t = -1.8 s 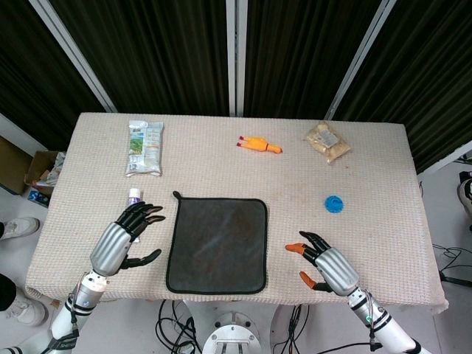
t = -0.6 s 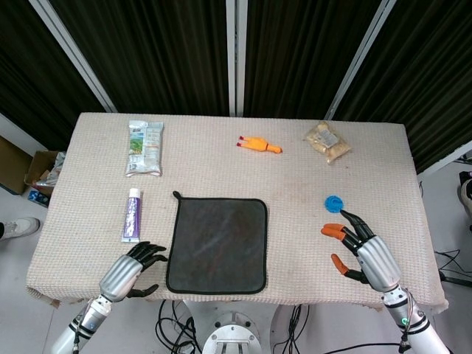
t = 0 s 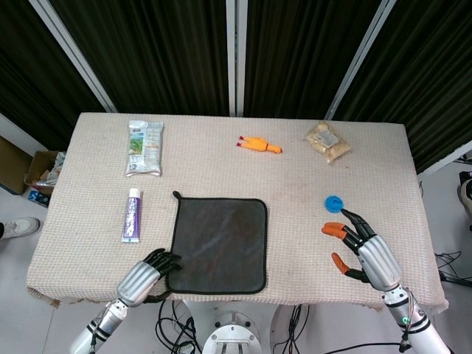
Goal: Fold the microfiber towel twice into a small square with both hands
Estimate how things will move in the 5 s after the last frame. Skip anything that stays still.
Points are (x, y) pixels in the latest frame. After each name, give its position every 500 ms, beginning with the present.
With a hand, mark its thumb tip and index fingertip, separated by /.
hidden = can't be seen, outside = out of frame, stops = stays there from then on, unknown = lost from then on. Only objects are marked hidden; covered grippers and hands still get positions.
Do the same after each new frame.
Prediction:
green and gray microfiber towel: (218, 246) (218, 246) (219, 245) (219, 245) (219, 245) (219, 244) (218, 239) (219, 228) (218, 223) stops
left robot hand: (170, 292)/(181, 268) (175, 287)/(178, 274) (177, 283)/(178, 274) (177, 282)/(177, 274) (176, 282)/(176, 273) (175, 281)/(175, 272) (174, 272)/(173, 263) (176, 247)/(175, 239) (172, 229)/(172, 221) (170, 220)/(170, 212) (169, 215)/(171, 207)
right robot hand: (333, 254)/(322, 230) (321, 264)/(308, 243) (290, 281)/(276, 267) (268, 287)/(256, 278) (263, 289)/(252, 281) (260, 287)/(249, 280) (256, 274)/(248, 269) (258, 240)/(252, 236) (258, 221)/(254, 216) (259, 213)/(256, 206) (261, 208)/(258, 202)

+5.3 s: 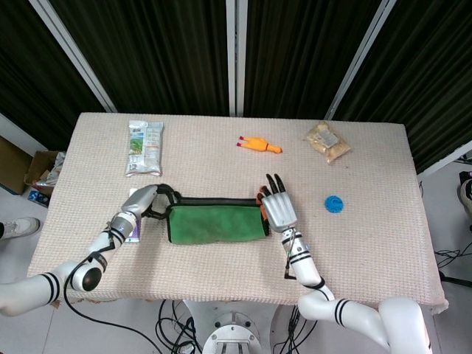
green and gray microfiber towel: (218, 220) (219, 220) (219, 220) (219, 220) (219, 220) (219, 220) (220, 220) (236, 217) (237, 215) (228, 216) (224, 216)
left robot hand: (168, 213)/(172, 203) (157, 206)/(161, 180) (133, 214)/(134, 185) (111, 229)/(110, 198) (106, 232)/(104, 202) (103, 232)/(100, 202) (103, 232)/(100, 202) (104, 232)/(101, 201) (102, 233)/(99, 202) (99, 236)/(96, 205) (98, 237)/(94, 206)
right robot hand: (261, 206)/(258, 200) (261, 206)/(255, 194) (259, 208)/(246, 182) (258, 208)/(253, 195) (255, 210)/(250, 196) (253, 212)/(249, 206) (256, 212)/(253, 212) (273, 208)/(269, 207) (254, 208)/(250, 206) (219, 213)/(215, 211) (200, 215)/(192, 211)

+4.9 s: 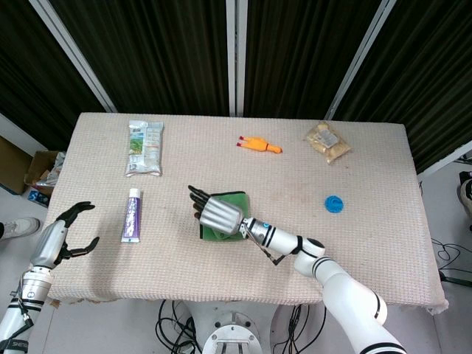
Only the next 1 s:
left robot hand: (98, 237)/(94, 206) (97, 237)/(94, 205) (77, 232)/(74, 202)
right robot hand: (199, 217)/(195, 215) (204, 209)/(181, 192) (299, 201)/(283, 170)

